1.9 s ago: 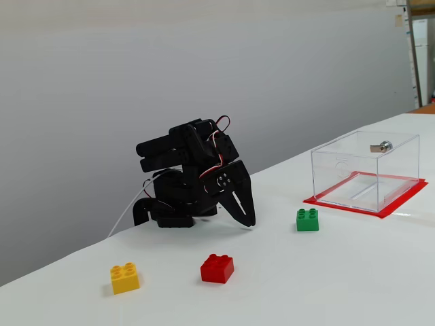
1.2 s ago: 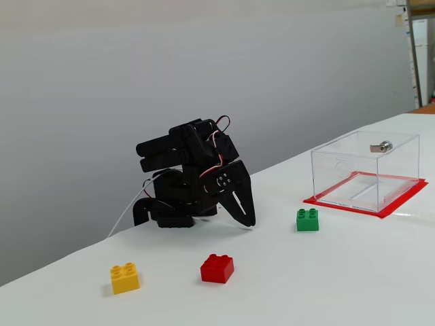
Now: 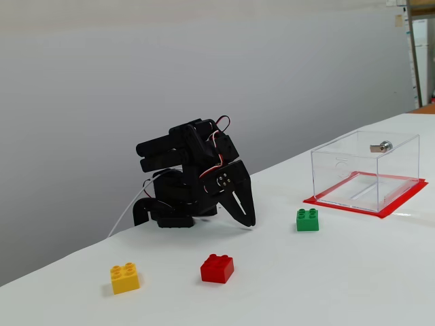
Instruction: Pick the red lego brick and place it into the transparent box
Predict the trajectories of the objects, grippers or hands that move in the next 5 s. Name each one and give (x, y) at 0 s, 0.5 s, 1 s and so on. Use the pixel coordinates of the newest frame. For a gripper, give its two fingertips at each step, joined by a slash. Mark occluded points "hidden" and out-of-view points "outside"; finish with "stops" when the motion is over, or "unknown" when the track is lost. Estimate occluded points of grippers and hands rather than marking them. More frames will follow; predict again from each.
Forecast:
gripper: (251, 224)/(251, 224) (260, 218)/(260, 218) (258, 203)/(258, 203) (242, 211)/(242, 211) (232, 225)/(232, 225) (223, 238)/(223, 238) (218, 243)/(218, 243) (219, 248)/(192, 250) (225, 259)/(197, 260) (232, 266)/(203, 268) (232, 273)/(203, 274)

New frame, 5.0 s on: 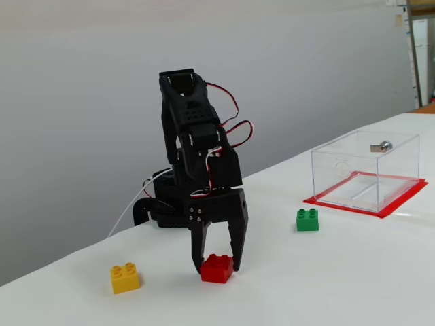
red lego brick: (217, 268) (217, 268) (220, 267) (221, 233) (254, 164) (298, 123) (330, 126) (357, 127) (361, 125) (364, 123) (368, 136)
gripper: (232, 273)/(203, 274) (233, 275)/(207, 276) (232, 274)/(213, 275) (234, 245)/(213, 250) (266, 181)/(247, 187) (310, 138)/(300, 143) (337, 139)/(334, 145) (355, 136)/(358, 140) (353, 131)/(359, 134) (349, 132)/(355, 135) (349, 130)/(365, 137)

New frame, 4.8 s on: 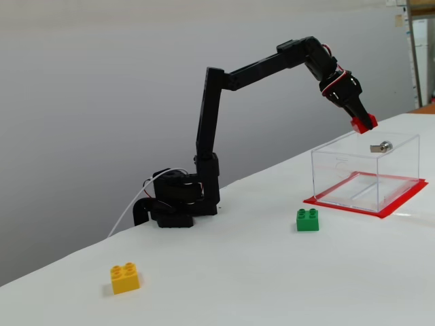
red lego brick: (364, 123) (372, 156) (377, 176) stops
gripper: (350, 131)/(357, 134) (349, 129)/(367, 137) (350, 131)/(354, 133) (353, 122)/(353, 122) (340, 82)/(340, 82) (287, 108)/(287, 108) (266, 146)/(266, 146) (279, 175)/(279, 175) (288, 199)/(288, 199) (273, 219)/(273, 219) (254, 224)/(254, 224)

